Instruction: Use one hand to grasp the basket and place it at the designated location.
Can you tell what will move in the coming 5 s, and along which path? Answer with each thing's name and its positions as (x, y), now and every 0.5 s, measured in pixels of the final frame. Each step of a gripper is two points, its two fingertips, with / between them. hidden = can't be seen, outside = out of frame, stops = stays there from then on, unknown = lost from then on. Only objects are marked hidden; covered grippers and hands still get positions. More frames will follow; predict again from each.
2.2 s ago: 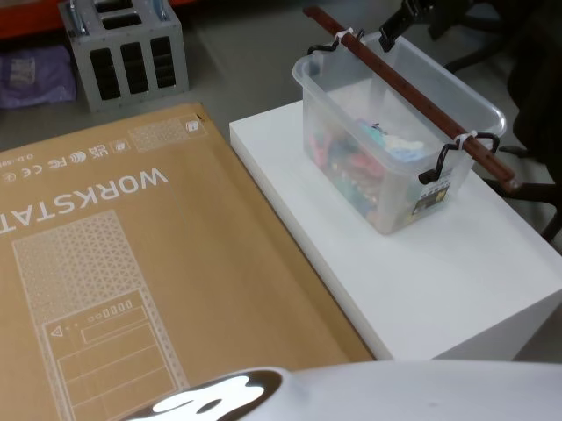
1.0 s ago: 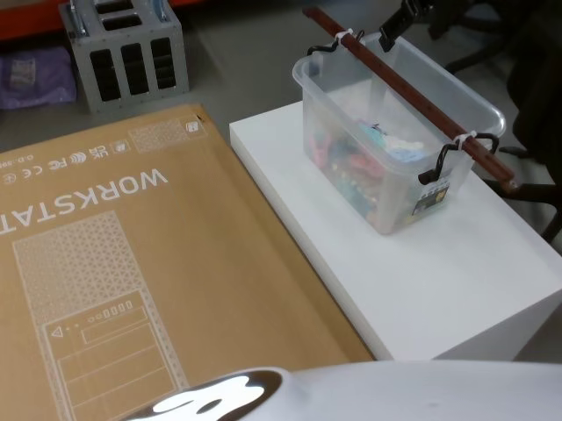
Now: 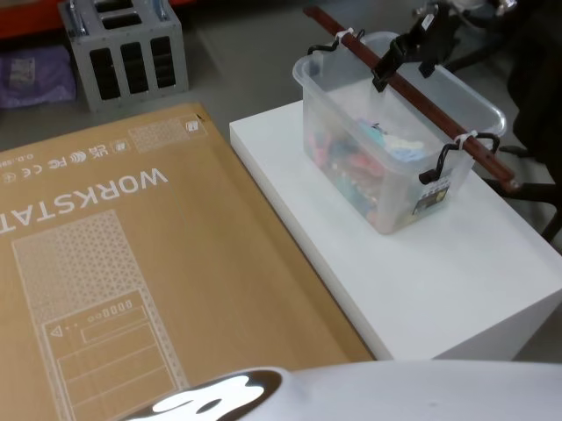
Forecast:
clear plastic basket with brown handle: (396, 130) (396, 130) (396, 130) (396, 129) (393, 120) (382, 97) (343, 77) (296, 57) (241, 81) (195, 140) (176, 188)
black robot gripper: (379, 89)/(426, 75) (377, 107)/(421, 92) (377, 111)/(417, 98) (385, 107)/(410, 98) (387, 93)/(401, 87) (378, 69)/(393, 63) (342, 43)/(355, 35) (298, 17)/(310, 7) (245, 50)/(253, 38) (211, 123)/(216, 111) (193, 175)/(196, 162)

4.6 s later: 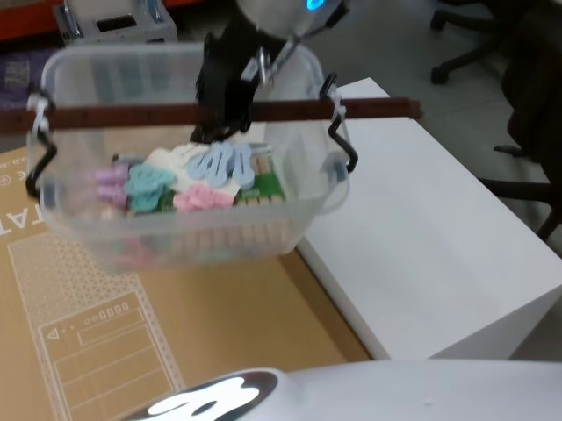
clear plastic basket with brown handle: (187, 153) (173, 197) (158, 241) (162, 271) (164, 283) (166, 295) (167, 304) (166, 301) (165, 298) stops
black robot gripper: (205, 139)/(210, 127) (190, 183)/(192, 171) (175, 227)/(175, 214) (179, 256)/(177, 242) (179, 270)/(177, 256) (180, 282)/(178, 268) (183, 289)/(177, 272) (183, 280)/(167, 244) (183, 271)/(158, 217) (179, 256)/(151, 190) (175, 249)/(150, 181)

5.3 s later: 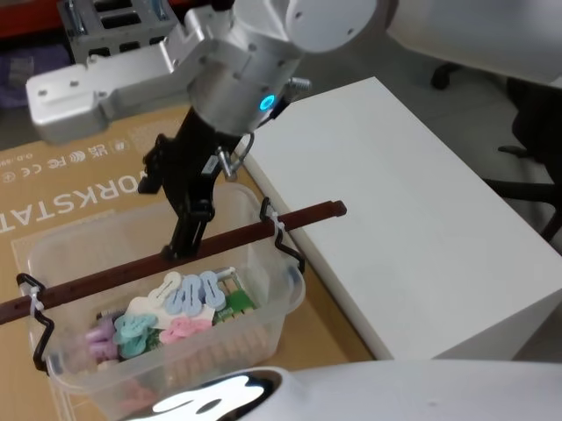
clear plastic basket with brown handle: (165, 296) (165, 296) (165, 296) (163, 296) (162, 295) (158, 279) (154, 259) (173, 183) (219, 118) (274, 61) (338, 38)
black robot gripper: (177, 257)/(149, 189) (175, 281)/(150, 215) (176, 292)/(153, 229) (175, 295)/(154, 236) (171, 284)/(162, 259) (168, 263)/(164, 248) (164, 240)/(164, 227) (181, 162)/(185, 149) (221, 90)/(230, 79) (273, 25)/(285, 15) outside

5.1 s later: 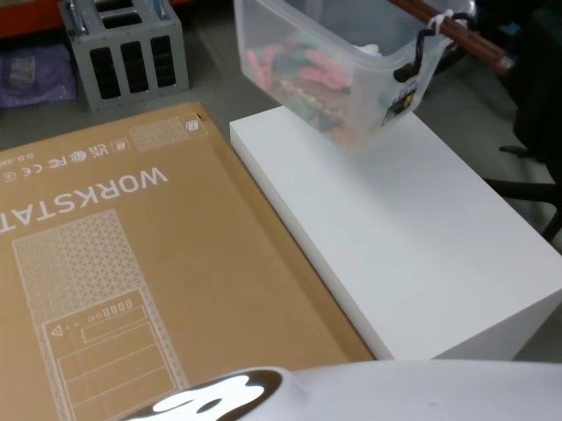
clear plastic basket with brown handle: (351, 35) (386, 43) (393, 65) (393, 90) (393, 112) (393, 126) (393, 130) stops
black robot gripper: outside (381, 11)/(397, 4) (383, 32)/(398, 26) (385, 59)/(400, 54) (385, 81)/(399, 76) (385, 96)/(399, 91) (380, 97)/(406, 89) (372, 79)/(415, 66) (365, 57)/(415, 42) (360, 48)/(411, 33) (358, 47)/(409, 32)

